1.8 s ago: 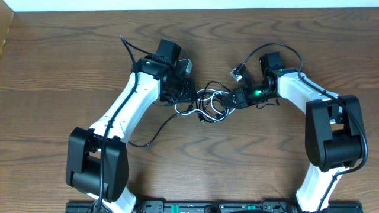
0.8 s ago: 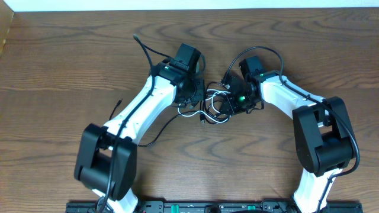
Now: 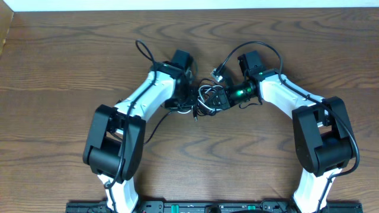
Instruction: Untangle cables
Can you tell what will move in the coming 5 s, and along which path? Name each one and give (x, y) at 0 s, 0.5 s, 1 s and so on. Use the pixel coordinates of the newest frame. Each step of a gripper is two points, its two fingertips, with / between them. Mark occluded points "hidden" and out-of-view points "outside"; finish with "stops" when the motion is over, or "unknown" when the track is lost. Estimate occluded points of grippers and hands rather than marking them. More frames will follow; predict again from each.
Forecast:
white cable: (204, 101) (206, 101) (209, 101) (210, 101) (210, 101) (210, 101) (211, 101) (212, 100) (211, 101) hidden hidden
black cable: (189, 108) (189, 108) (190, 108) (190, 108) (190, 108) (190, 108) (190, 109) (189, 110) (187, 111) (181, 114) (176, 115)
robot's left gripper: (189, 107)/(191, 107) (185, 105)/(187, 105) (183, 112)/(191, 111) (200, 115)/(210, 117) (209, 112)/(220, 118) (209, 110)/(220, 115) (214, 108)/(221, 112) (214, 113)/(219, 115) (210, 117)/(216, 120) (203, 117)/(211, 121) (205, 118)/(206, 118)
robot's right gripper: (205, 105)/(205, 105) (202, 100)/(205, 98) (220, 89)/(225, 88) (234, 93)/(244, 93) (234, 92)/(245, 93) (234, 92)/(245, 93) stops

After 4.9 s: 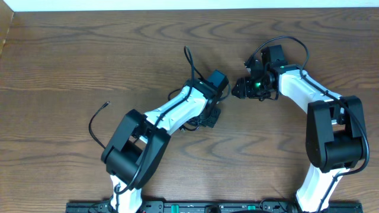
white cable: hidden (198, 96) (198, 91) (201, 95) (205, 99) (205, 103) (202, 103) (203, 103) (206, 104) (205, 105) (201, 105)
black cable: (176, 116) (176, 109) (181, 110) (185, 110) (189, 111) (189, 112) (186, 112) stops
robot's left gripper: (204, 120)/(205, 121) (200, 101)/(201, 102) (198, 97)/(199, 97) (206, 96)/(207, 96) (192, 99)/(193, 99) (191, 103)/(192, 103) (191, 103)/(192, 103) (192, 105)/(204, 109) (195, 106)/(201, 108) (195, 107)/(200, 108) (194, 107)/(195, 107)
robot's right gripper: (233, 92)/(245, 93) (218, 93)/(226, 92) (211, 88)/(214, 87) (210, 95)/(212, 95) (233, 97)/(233, 97) (236, 95)/(239, 95) (209, 91)/(214, 91) (210, 84)/(217, 86) (210, 85)/(217, 87) (211, 86)/(217, 88) (205, 94)/(209, 95)

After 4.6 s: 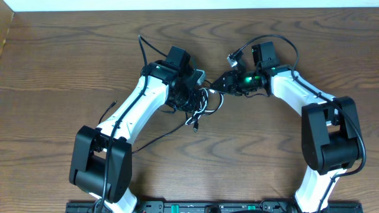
white cable: (204, 105) (201, 105) (203, 99) (204, 95) (216, 99) (221, 99) stops
black cable: (187, 112) (186, 112) (185, 108) (184, 102) (201, 104) (205, 103) stops
robot's left gripper: (197, 107)/(198, 108) (191, 106)/(192, 106) (188, 91)/(189, 91) (181, 77)/(183, 78) (157, 81)/(160, 81) (165, 89)/(176, 90) (178, 105)/(189, 105) (175, 108)/(185, 108) (154, 108)/(165, 106) (147, 109)/(173, 105) (146, 109)/(173, 105)
robot's right gripper: (211, 87)/(216, 89) (206, 96)/(208, 97) (217, 100)/(217, 100) (224, 99)/(224, 99) (247, 94)/(247, 94) (235, 91)/(247, 90) (220, 91)/(234, 89) (206, 96)/(218, 93) (194, 101)/(204, 96) (211, 82)/(220, 80) (235, 86)/(244, 87)

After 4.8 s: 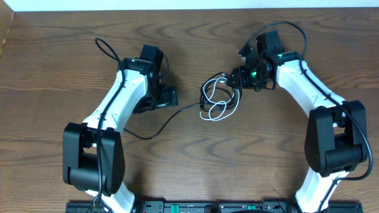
white cable: (220, 101) (219, 100) (218, 100) (218, 96) (219, 97) (220, 104) (220, 106) (220, 106) (220, 107) (217, 102) (211, 87)
robot's right gripper: (229, 83)/(240, 84) (235, 93)/(242, 93) (234, 98)/(238, 98) (232, 88)/(232, 88) (240, 83)/(240, 83) (235, 97)/(246, 97) (224, 77)/(236, 77) (210, 77)/(219, 78) (206, 81)/(212, 83) (208, 77)/(208, 77) (192, 56)/(192, 56)

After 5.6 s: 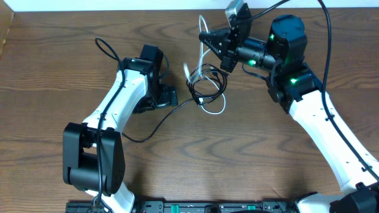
white cable: (204, 69) (215, 50) (253, 37) (274, 43) (284, 50) (292, 60) (279, 64) (287, 70) (289, 82) (286, 87) (278, 89)
black cable: (193, 96) (194, 96) (195, 96) (204, 98) (205, 98) (205, 98) (204, 98) (213, 99) (223, 101) stops
robot's left gripper: (146, 109)/(173, 104) (146, 109)/(173, 104) (146, 109)/(173, 104) (146, 109)/(173, 104) (146, 109)/(173, 104) (146, 109)/(173, 104) (146, 109)/(173, 104) (146, 109)/(173, 104) (146, 109)/(173, 104) (147, 108)/(173, 103) (183, 84)/(187, 83)
robot's right gripper: (201, 37)/(201, 37) outside outside outside outside outside outside outside outside (311, 28)/(311, 28) (290, 46)/(290, 46)

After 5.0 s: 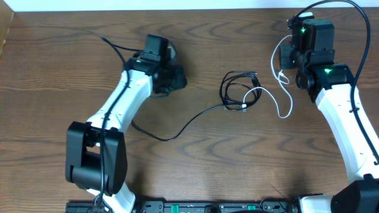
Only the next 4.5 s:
white cable: (278, 89) (277, 95) (273, 102) (273, 103) (275, 107) (273, 109) (267, 108) (259, 91) (260, 75) (292, 79)
robot's left gripper: (183, 84)/(187, 83) (216, 103)/(226, 100) (219, 98)/(231, 94) (228, 101)/(231, 100) (229, 101)/(230, 100) (229, 101)/(230, 101) (232, 102)/(233, 102) (231, 98)/(234, 97) (198, 104)/(216, 100) (164, 100)/(185, 94)
robot's right gripper: (290, 46)/(290, 46) (265, 74)/(265, 74) (248, 88)/(254, 90) (248, 88)/(256, 91) (248, 94)/(255, 97) (247, 100)/(254, 103) (244, 98)/(244, 98) (239, 73)/(239, 73) (247, 59)/(247, 59) (287, 60)/(287, 60)

